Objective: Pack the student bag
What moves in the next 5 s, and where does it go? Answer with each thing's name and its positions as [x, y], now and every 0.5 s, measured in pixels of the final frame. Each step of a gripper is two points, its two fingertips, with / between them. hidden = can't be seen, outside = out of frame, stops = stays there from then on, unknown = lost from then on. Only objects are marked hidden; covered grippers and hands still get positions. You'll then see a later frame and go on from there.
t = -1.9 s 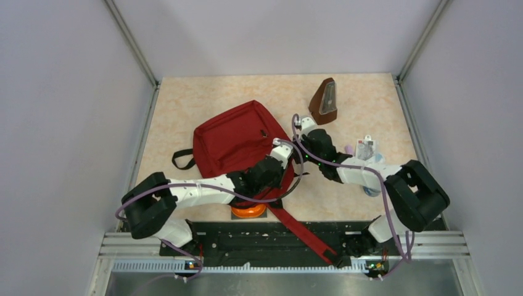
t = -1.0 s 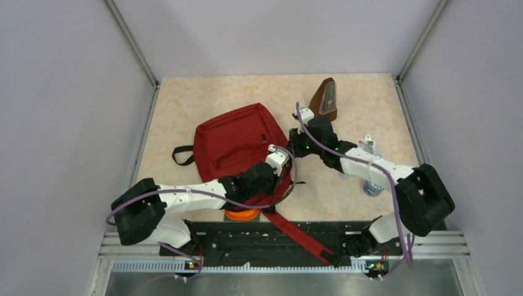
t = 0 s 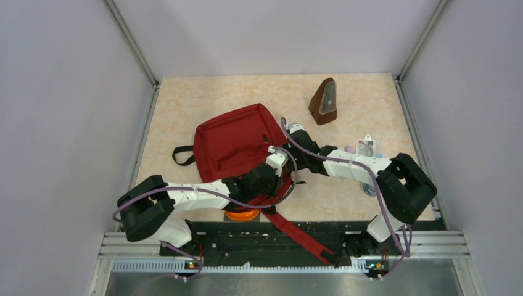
robot's left gripper: [282, 184]/[282, 184] [282, 184]/[282, 184] [282, 184]/[282, 184] [282, 184]/[282, 184] [282, 184]/[282, 184] [282, 185]/[282, 185] [284, 183]/[284, 183] [284, 184]/[284, 184] [268, 170]/[282, 177] [230, 141]/[248, 144] [237, 153]/[251, 157]
robot's right gripper: [285, 165]/[292, 163] [288, 163]/[289, 163] [291, 155]/[291, 155] [288, 162]/[291, 161] [286, 165]/[290, 163] [289, 164]/[289, 164] [292, 148]/[292, 148] [287, 137]/[287, 137] [281, 128]/[297, 123] [270, 129]/[284, 122] [257, 136]/[269, 130]

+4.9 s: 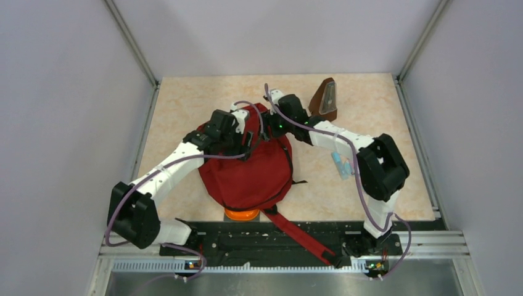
robot's left gripper: [235, 151]/[249, 156] [243, 159]/[251, 163] [243, 166]/[248, 168] [212, 150]/[230, 150] [207, 168]/[223, 162] [214, 166]/[221, 164] [217, 166]/[219, 166] [221, 166]/[221, 166] stops
robot's right gripper: [258, 134]/[270, 128] [259, 142]/[265, 138] [260, 140]/[267, 136] [265, 137]/[265, 136] [265, 135]/[266, 135] [266, 136]/[267, 134] [267, 134]/[267, 134] [250, 134]/[250, 134] [225, 146]/[225, 146] [248, 140]/[255, 135] [265, 138]/[272, 134]

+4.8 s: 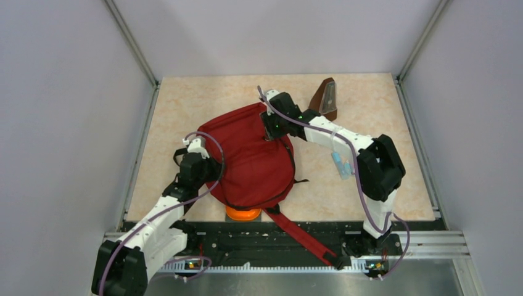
orange tape dispenser pack: [244, 205] [244, 205] [244, 205] [245, 205] [247, 205] [247, 205] [248, 205] [248, 205] [254, 205] stops
robot's left gripper: [224, 166]/[224, 166] [224, 166]/[224, 166] [224, 166]/[224, 166] [225, 166]/[225, 166] [226, 166]/[226, 166] [225, 167]/[225, 167] [227, 167]/[227, 167] [228, 167]/[228, 167] [233, 165]/[234, 165] [220, 162]/[232, 160] [228, 133]/[243, 132]
robot's right gripper: [266, 134]/[273, 131] [264, 139]/[271, 135] [264, 139]/[269, 136] [260, 140]/[260, 140] [236, 144]/[236, 144] [227, 149]/[227, 149] [223, 152]/[223, 152] [220, 154]/[220, 154] [224, 156]/[232, 150] [241, 135]/[256, 128] [260, 151]/[272, 145]

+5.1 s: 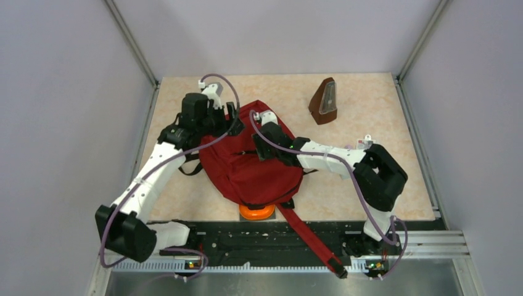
robot's left gripper: [229, 128]/[244, 127] [247, 143]/[261, 145] [247, 141]/[265, 145] [241, 136]/[252, 139] [241, 125]/[241, 125] [226, 123]/[226, 123] [228, 128]/[228, 128] [233, 130]/[233, 130] stops
robot's right gripper: [261, 151]/[272, 146] [267, 152]/[276, 149] [266, 152]/[276, 150] [264, 152]/[274, 150] [264, 149]/[276, 146] [274, 134]/[283, 132] [269, 132]/[284, 129] [237, 145]/[249, 143] [238, 150]/[248, 150] [242, 147]/[251, 149] [240, 149]/[243, 150]

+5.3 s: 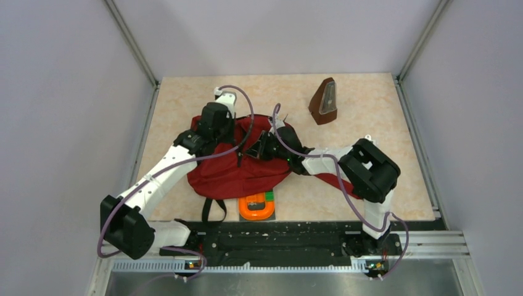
clear stationery packet: [365, 155] [365, 155] [365, 155] [365, 155] [365, 155] [360, 154] [352, 152] [352, 152] [351, 152] [352, 152] [345, 146]
round blue patterned tub: hidden hidden hidden [375, 184] [375, 184] [375, 184] [375, 184] [375, 184] [375, 187] [376, 195] [376, 195]
light blue highlighter: hidden hidden hidden [339, 164] [339, 164] [336, 163] [329, 163] stops
pink highlighter: hidden [351, 158] hidden hidden [351, 158] [347, 158] [340, 157] stops
light blue blister pack: hidden hidden hidden [366, 163] [365, 163] [360, 162] [354, 161] [352, 161] stops
robot's right gripper: [246, 151]/[246, 151] [256, 150]/[256, 150] [286, 144]/[305, 140] [344, 144]/[366, 150] [369, 149]/[387, 161] [364, 147]/[374, 157] [366, 149]/[376, 160] [358, 154]/[364, 161] [353, 154]/[358, 160] [356, 158]/[356, 158] [355, 140]/[355, 140]

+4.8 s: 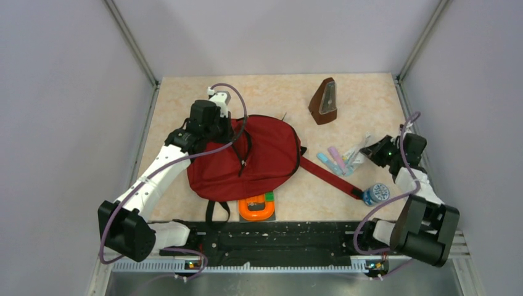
clear stationery packet: [357, 152] [320, 135] [269, 151] [254, 153] [247, 147] [243, 145] [239, 146] hidden hidden [235, 151] [235, 151]
robot's right gripper: [361, 150]/[361, 150] [317, 137]/[317, 137] [269, 153]/[269, 153] [254, 153]/[254, 153] [245, 147]/[245, 147] [242, 140]/[242, 140] [228, 150]/[228, 150] [224, 153]/[228, 153] [242, 150]/[258, 148] [277, 146]/[300, 145] [354, 152]/[378, 163]

